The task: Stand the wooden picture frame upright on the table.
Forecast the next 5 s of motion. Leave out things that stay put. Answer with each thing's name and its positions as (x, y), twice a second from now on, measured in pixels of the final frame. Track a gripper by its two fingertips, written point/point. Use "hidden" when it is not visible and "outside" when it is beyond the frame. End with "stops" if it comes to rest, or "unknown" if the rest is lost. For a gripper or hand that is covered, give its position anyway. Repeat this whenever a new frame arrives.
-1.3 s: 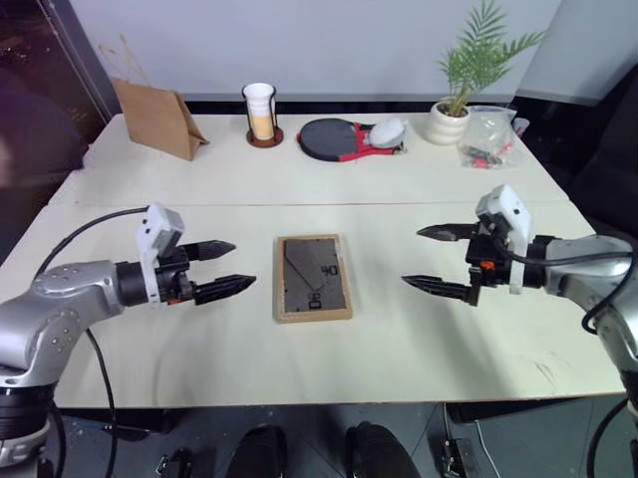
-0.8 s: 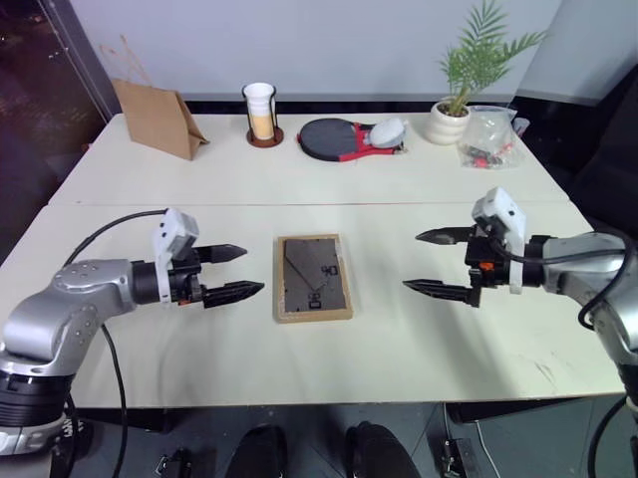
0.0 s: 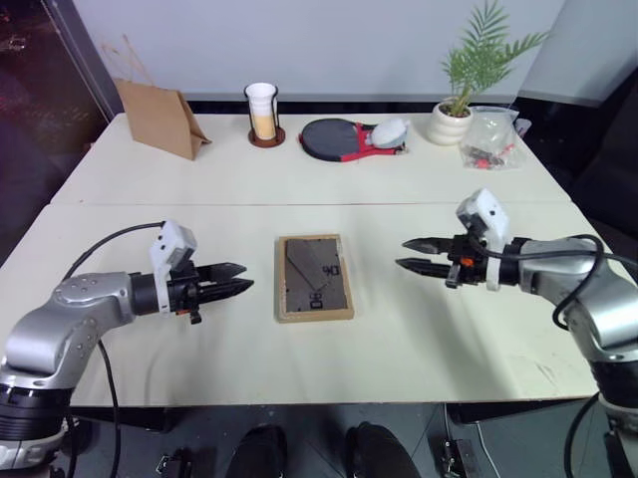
wooden picture frame: (313, 277) (313, 277) (308, 282) (307, 286) (304, 285) (298, 286) (302, 282) (307, 246) (318, 239) (317, 231) (313, 226)
left gripper: (247, 269)/(254, 282) (268, 280)/(268, 282) (272, 299)/(272, 302) (251, 296)/(256, 301) (269, 294)/(265, 299) (285, 291)/(276, 297) (285, 296)/(277, 301) (288, 263)/(281, 270) (299, 256)/(291, 264) (299, 250)/(292, 258) (296, 245)/(289, 253)
right gripper: (402, 244)/(395, 261) (364, 269)/(364, 271) (342, 282)/(342, 285) (345, 290)/(345, 293) (340, 291)/(340, 294) (333, 295)/(333, 298) (334, 296)/(334, 299) (375, 208)/(371, 217) (334, 204)/(322, 228) (314, 199)/(302, 234) (354, 175)/(341, 221)

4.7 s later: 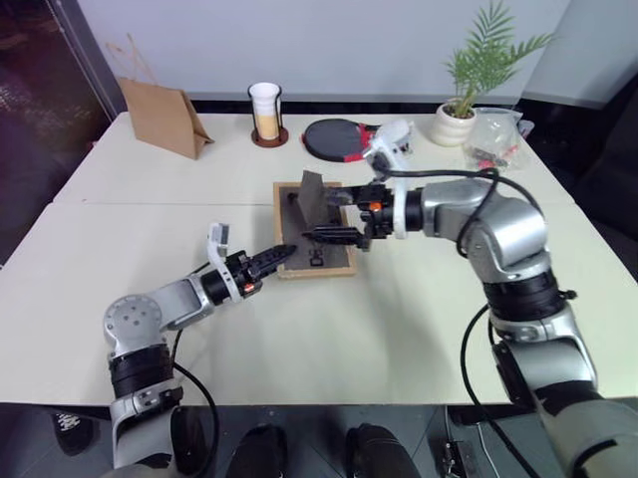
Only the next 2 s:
left gripper: (297, 247)/(290, 255) (296, 244)/(289, 252) (299, 247)/(291, 256) (296, 250)/(283, 273) (201, 242)/(225, 260)
right gripper: (312, 196)/(301, 234) (383, 160)/(368, 213) (332, 213)/(323, 185) (327, 208)/(322, 201) (323, 253)/(318, 260)

